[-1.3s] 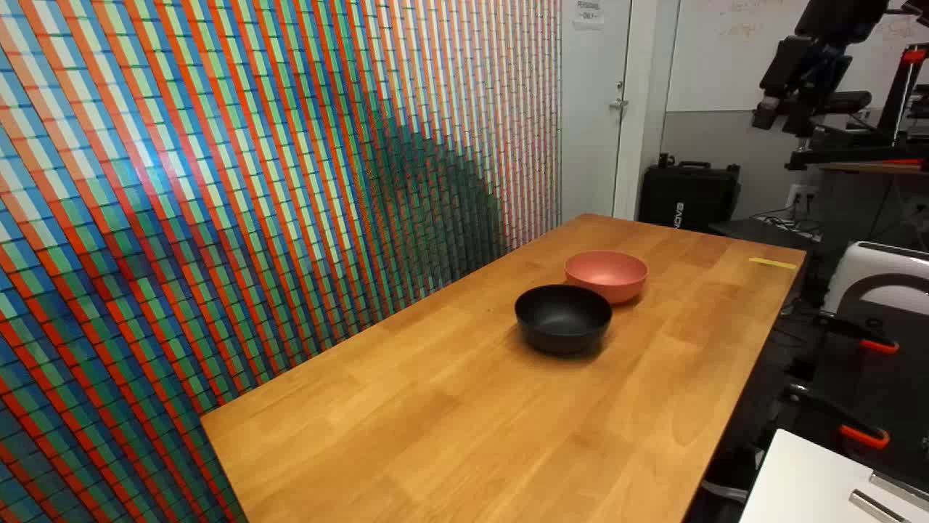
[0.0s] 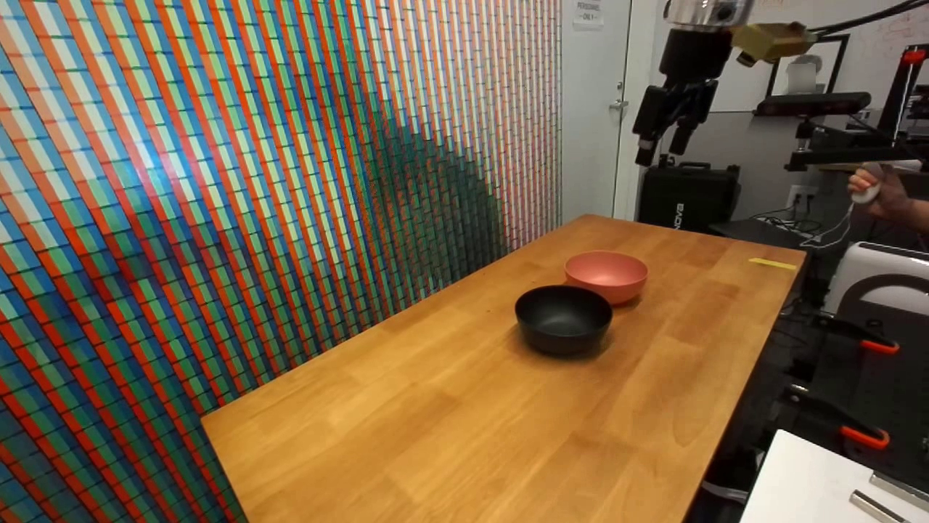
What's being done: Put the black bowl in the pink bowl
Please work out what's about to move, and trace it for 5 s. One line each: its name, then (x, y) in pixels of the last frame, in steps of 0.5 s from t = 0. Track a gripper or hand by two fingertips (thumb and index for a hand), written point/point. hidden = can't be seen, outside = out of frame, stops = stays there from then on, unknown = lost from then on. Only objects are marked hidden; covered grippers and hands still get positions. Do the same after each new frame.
black bowl: (563, 318) (563, 318) (563, 318) (563, 319) (562, 320) (560, 321) (540, 313) (543, 290) (555, 262) (567, 234) (582, 246)
human hand: (875, 169)/(856, 173) (844, 213)/(825, 214) (830, 239)/(812, 246) (832, 246)/(813, 253) (837, 250)/(817, 256) (841, 253)/(820, 257) (842, 238)/(821, 241) (864, 218)/(846, 222) (894, 197)/(878, 201) (924, 176)/(911, 180) (920, 182)/(904, 188)
gripper: (674, 153)/(644, 164) (616, 203)/(585, 224) (584, 258)/(554, 279) (575, 283)/(546, 304) (579, 286)/(552, 308) (573, 300)/(561, 310) (566, 297)/(562, 300) (557, 282)/(555, 284) (553, 243)/(550, 245) (597, 216)/(594, 218) (646, 219)/(643, 221)

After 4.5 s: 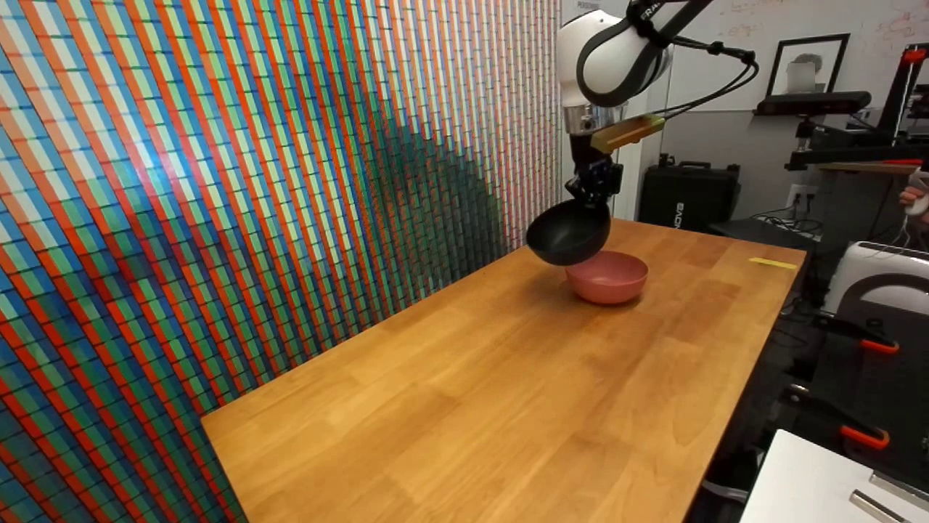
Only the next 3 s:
black bowl: (568, 232) (583, 247) (598, 261) (608, 270) stops
human hand: (926, 174)/(913, 179) (920, 183)/(904, 189) (913, 192)/(895, 199) (907, 192)/(887, 200) (897, 165)/(879, 175) (883, 137)/(864, 146) (877, 128)/(858, 134)
gripper: (602, 216)/(599, 218) (647, 220)/(643, 222) (639, 226)/(635, 227) (645, 225)/(627, 231) (650, 216)/(616, 226) (623, 190)/(593, 205) (598, 164)/(572, 179)

